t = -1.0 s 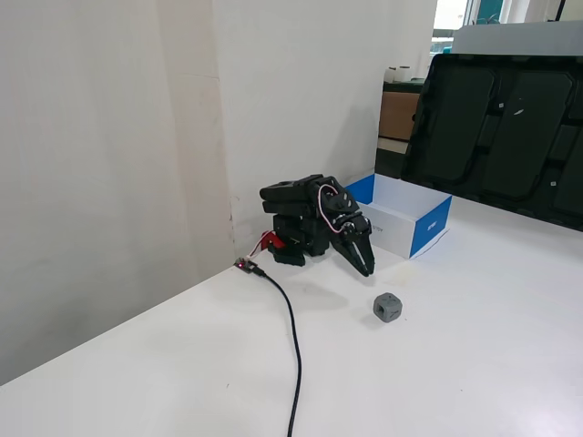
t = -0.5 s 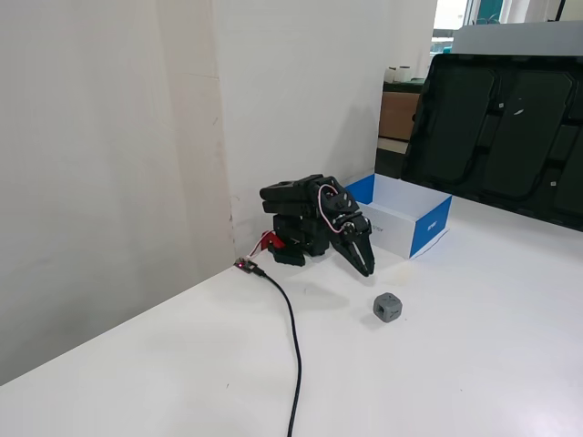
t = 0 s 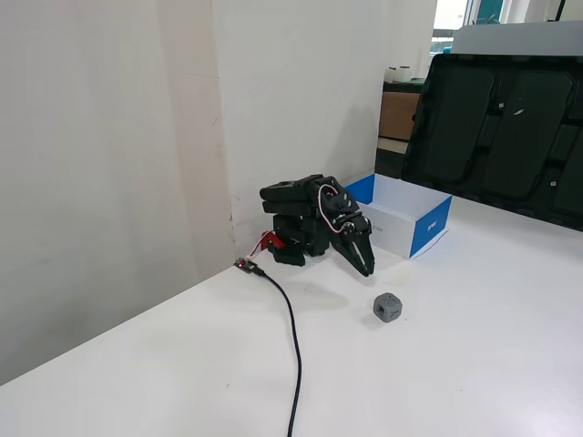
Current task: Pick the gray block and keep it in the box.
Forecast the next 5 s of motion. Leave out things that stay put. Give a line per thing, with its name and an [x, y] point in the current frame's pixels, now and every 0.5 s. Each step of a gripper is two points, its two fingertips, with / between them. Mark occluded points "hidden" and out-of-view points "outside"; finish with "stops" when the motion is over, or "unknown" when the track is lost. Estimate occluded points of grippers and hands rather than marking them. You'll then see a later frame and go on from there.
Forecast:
gripper: [370, 277]/[370, 277] [370, 277]/[370, 277] [370, 277]/[370, 277] [371, 276]/[371, 276] [374, 268]/[374, 268] [375, 262]/[375, 262] [382, 270]/[384, 270] [385, 285]/[400, 293] [384, 298]/[400, 310] [385, 306]/[399, 317] [384, 308]/[393, 315]

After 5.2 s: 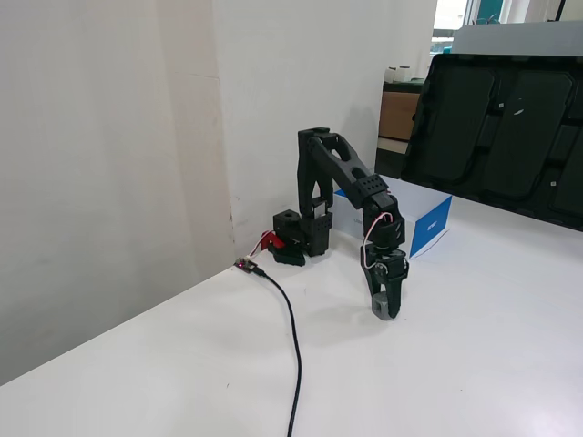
gray block: [384, 306] [410, 275] [431, 220] [423, 187] [405, 176] hidden hidden hidden hidden hidden hidden
gripper: [384, 308]/[393, 315] [407, 286]/[419, 290] [433, 232]/[448, 229] [413, 184]/[425, 178] [399, 187]/[410, 181] [392, 192]/[402, 187] [415, 205]/[415, 205] [404, 254]/[405, 253] [383, 271]/[383, 271] [379, 270]/[380, 270] [373, 275]/[373, 275]

